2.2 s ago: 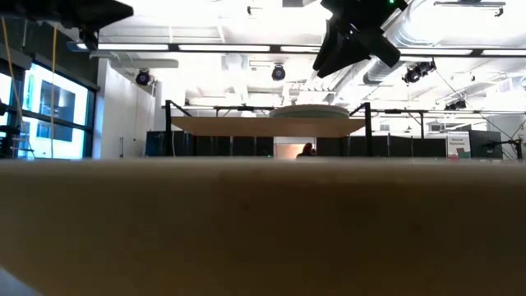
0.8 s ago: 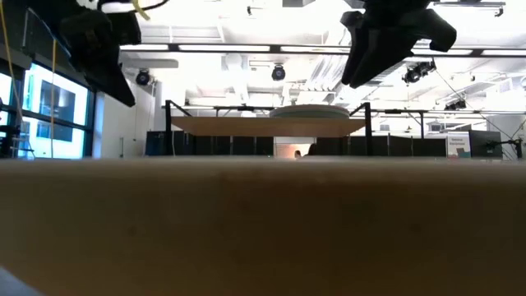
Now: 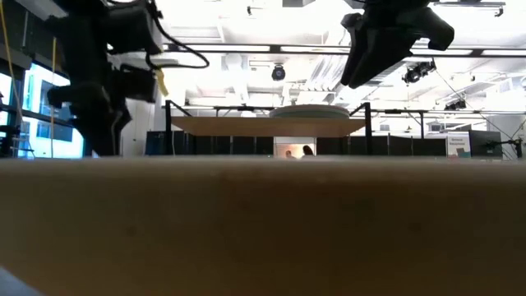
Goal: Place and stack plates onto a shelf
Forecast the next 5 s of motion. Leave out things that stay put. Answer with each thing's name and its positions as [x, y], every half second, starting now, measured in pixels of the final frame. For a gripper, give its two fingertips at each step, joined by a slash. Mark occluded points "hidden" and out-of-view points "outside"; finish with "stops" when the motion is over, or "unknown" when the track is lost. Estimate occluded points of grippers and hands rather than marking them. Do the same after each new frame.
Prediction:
salmon pink plate: hidden hidden hidden hidden hidden hidden hidden hidden hidden [151, 157] [204, 122]
robot's left gripper: [116, 166]/[112, 167] [119, 179]/[115, 181] [120, 178]/[116, 180] [126, 176]/[121, 179] [129, 177]/[123, 179] [129, 178]/[123, 180] [128, 191]/[123, 193] [129, 188]/[125, 190] [132, 185]/[132, 185] [171, 147]/[171, 147] [216, 99]/[216, 99]
robot's right gripper: [350, 87]/[344, 85] [352, 88]/[346, 86] [352, 88]/[346, 86] [352, 88]/[346, 86] [352, 88]/[346, 86] [352, 88]/[346, 86] [353, 89]/[347, 86] [354, 89]/[347, 86] [353, 89]/[347, 86] [352, 85]/[346, 83] [329, 50]/[329, 51]

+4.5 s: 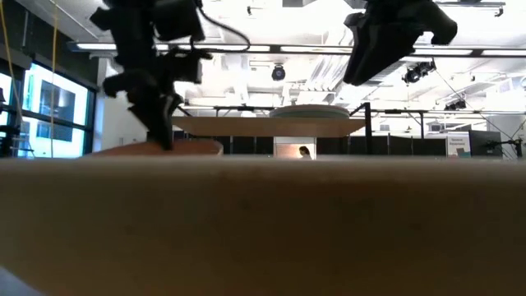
salmon pink plate: [151, 157] [204, 122] [248, 92] [261, 85] [274, 77] [274, 75] [275, 73] [281, 72] [284, 73] [286, 73] [289, 73]
robot's left gripper: [171, 147]/[171, 147] [216, 99]/[216, 99] [234, 77]/[234, 77] [238, 73]/[238, 73] [245, 65]/[245, 65] [245, 64]/[245, 64] [246, 63]/[246, 63] [249, 59]/[249, 59] [251, 56]/[251, 56] [254, 51]/[254, 51] [254, 50]/[256, 50]
robot's right gripper: [352, 85]/[346, 83] [329, 50]/[329, 51] [308, 43]/[312, 45] [302, 45]/[307, 47] [305, 48]/[307, 48] [302, 42]/[305, 43] [304, 42]/[309, 42] [305, 45]/[308, 45] [310, 47]/[310, 47] stops

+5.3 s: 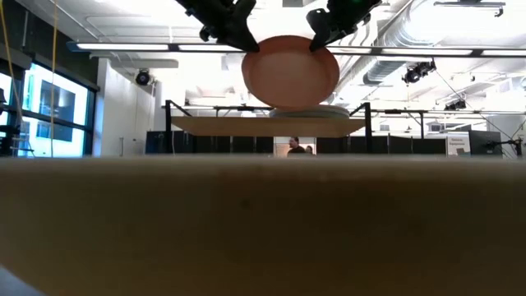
salmon pink plate: [291, 73] [293, 75] [303, 81] [308, 63] [309, 93] [309, 102] [309, 107] stops
robot's left gripper: [255, 50]/[258, 50] [256, 46]/[260, 46] [253, 49]/[256, 49] [249, 55]/[252, 56] [244, 62]/[246, 63] [240, 66]/[243, 67] [240, 65]/[243, 66] [240, 66]/[243, 67] [221, 72]/[224, 74] stops
robot's right gripper: [311, 48]/[311, 48] [312, 48]/[312, 48] [320, 54]/[320, 54] [330, 47]/[330, 47] [330, 80]/[330, 80] [330, 94]/[330, 94] [331, 105]/[331, 105] [327, 107]/[332, 108] [331, 103]/[336, 103] [344, 108]/[349, 107] [341, 108]/[346, 107]

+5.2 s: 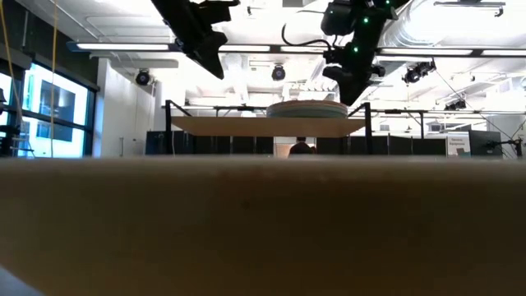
salmon pink plate: [307, 109] [303, 108] [299, 107] stops
stack of pale green plates: [307, 112] [303, 112] [299, 111] stops
wooden shelf with black frame: [268, 129] [263, 129] [258, 128] stops
robot's left gripper: [220, 76]/[222, 78] [187, 98]/[189, 100] [171, 99]/[173, 101] [130, 76]/[132, 77] [113, 118]/[114, 119] [92, 137]/[93, 139] [104, 140]/[109, 140] [99, 140]/[106, 140] [67, 138]/[76, 139] [75, 145]/[84, 146] [75, 162]/[83, 164]
robot's right gripper: [343, 107]/[348, 106] [340, 102]/[344, 101] [339, 101]/[342, 99] [339, 101]/[342, 99] [339, 101]/[342, 99] [338, 101]/[341, 100] [337, 101]/[340, 100] stops

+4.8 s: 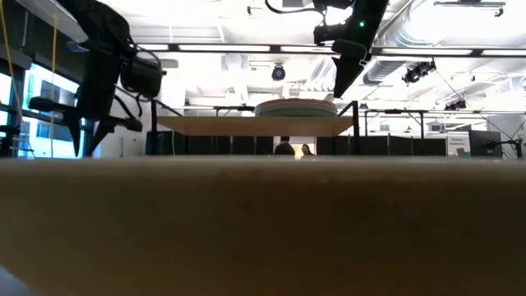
light peach plate: hidden hidden hidden hidden hidden hidden [112, 166] [107, 151] [104, 137] [104, 121] [109, 96]
robot's left gripper: [77, 155]/[86, 157] [81, 168]/[90, 169] [77, 169]/[85, 170] [77, 181]/[85, 183] [76, 184]/[77, 184] [76, 177]/[77, 177] [65, 156]/[65, 156] [61, 137]/[61, 137] [57, 124]/[57, 124] [56, 111]/[56, 111] [60, 95]/[60, 95]

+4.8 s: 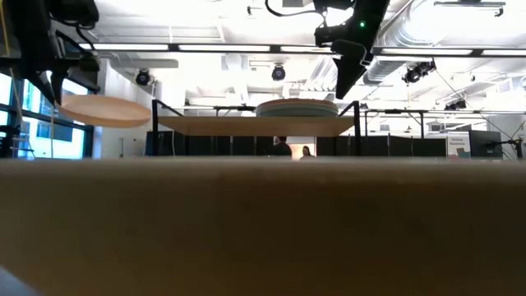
light peach plate: [104, 111] [116, 73] [131, 50] [148, 46] [167, 43] [195, 47] [223, 53] [251, 58] [276, 72] [282, 80] [287, 88]
robot's left gripper: [56, 104]/[56, 104] [73, 72]/[73, 72] [92, 56]/[92, 56] [112, 49]/[112, 49] [134, 51]/[134, 51] [163, 57]/[163, 57] [196, 66]/[196, 66] [224, 68]/[224, 68] [248, 80]/[248, 80] [259, 91]/[259, 91] [261, 96]/[261, 96]
robot's right gripper: [338, 98]/[339, 98] [337, 98]/[340, 98] [333, 96]/[335, 96] [332, 97]/[335, 97] [333, 94]/[335, 94] [342, 90]/[344, 89] [342, 90]/[345, 89] [350, 87]/[352, 87] [356, 82]/[358, 83] stops

